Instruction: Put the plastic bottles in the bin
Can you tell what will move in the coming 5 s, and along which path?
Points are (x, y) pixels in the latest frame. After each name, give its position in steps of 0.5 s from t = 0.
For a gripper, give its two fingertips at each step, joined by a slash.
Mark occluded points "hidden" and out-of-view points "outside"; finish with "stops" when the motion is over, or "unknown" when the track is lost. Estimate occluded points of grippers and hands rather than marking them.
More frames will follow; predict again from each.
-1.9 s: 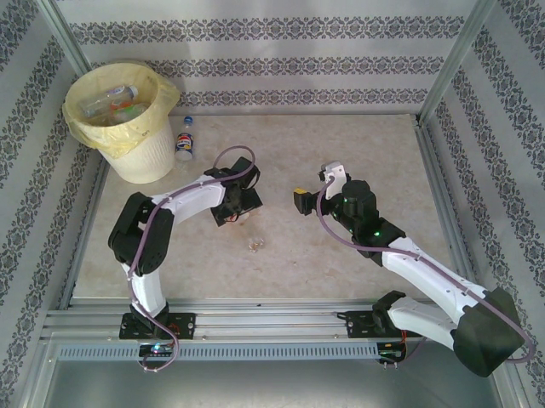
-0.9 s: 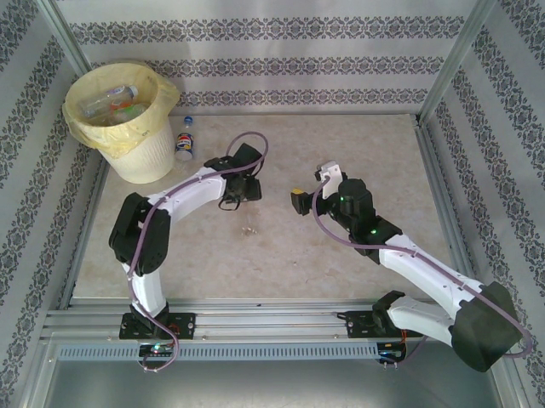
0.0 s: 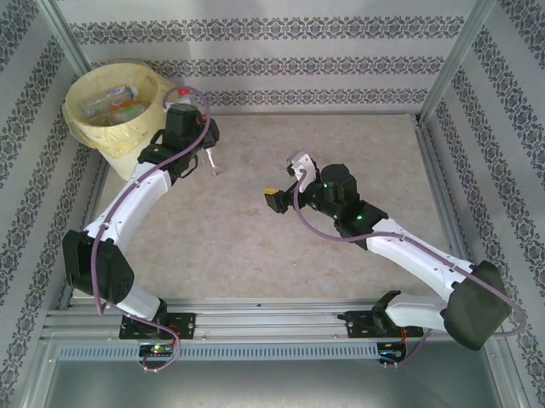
clear bottle with red cap and label: (198, 133) (146, 76) (120, 67) (111, 68) (112, 82) (115, 94) (118, 104) stops
robot's left gripper: (194, 132)/(210, 127) (138, 82)/(156, 74) (107, 57)/(126, 50) (102, 74)/(122, 66) (106, 91)/(134, 79) (113, 86)/(142, 74) (91, 115)/(118, 98) (110, 93)/(136, 78) (177, 104)/(208, 99) (196, 125)/(227, 125) (195, 132)/(222, 137)
robot's right gripper: (266, 189)/(289, 168) (258, 185)/(281, 163) (259, 188)/(282, 166) (261, 187)/(284, 166) (262, 187)/(285, 165) (263, 188)/(286, 166) (263, 188)/(287, 167) (264, 187)/(288, 166) (275, 182)/(302, 164) (288, 176)/(318, 164) (294, 174)/(325, 164)

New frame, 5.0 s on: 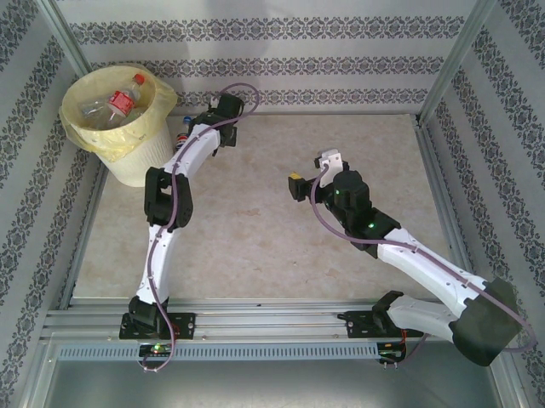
clear bottle with blue cap and label: (185, 143) hidden (182, 143) hidden hidden (192, 86) (133, 52) (95, 65) (114, 90) (124, 103) (119, 103)
robot's left gripper: (195, 132)/(222, 137) (176, 144)/(202, 144) (187, 159)/(211, 156) (192, 158)/(207, 154) (201, 145)/(217, 144) (190, 107)/(208, 110) (127, 76)/(146, 82) (92, 85)/(111, 91) (96, 90)/(127, 102) (113, 95)/(134, 100) (114, 100)/(127, 104)
robot's right gripper: (294, 174)/(325, 164) (298, 172)/(329, 163) (298, 172)/(329, 164) (298, 173)/(329, 165) (296, 174)/(328, 166) (294, 173)/(324, 165) (292, 172)/(323, 164) (290, 171)/(321, 163) (286, 168)/(316, 160) stops

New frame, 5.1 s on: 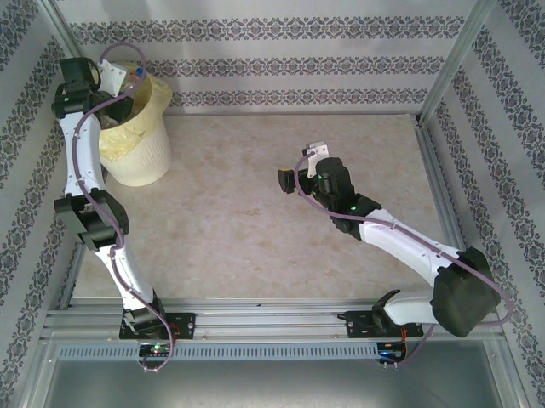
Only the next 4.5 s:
robot's left gripper: (113, 100)/(126, 105) (114, 103)/(125, 108) (88, 94)/(121, 99) (136, 122)/(168, 117) (141, 187)/(170, 177) (147, 203)/(175, 196) (156, 196)/(184, 193) stops
robot's right gripper: (284, 169)/(314, 162) (284, 169)/(314, 161) (285, 166)/(316, 157) (337, 166)/(371, 163) (380, 198)/(412, 206) (362, 189)/(392, 190) (357, 190)/(386, 189) (359, 188)/(388, 188) (356, 189)/(385, 188) (351, 187)/(380, 187)

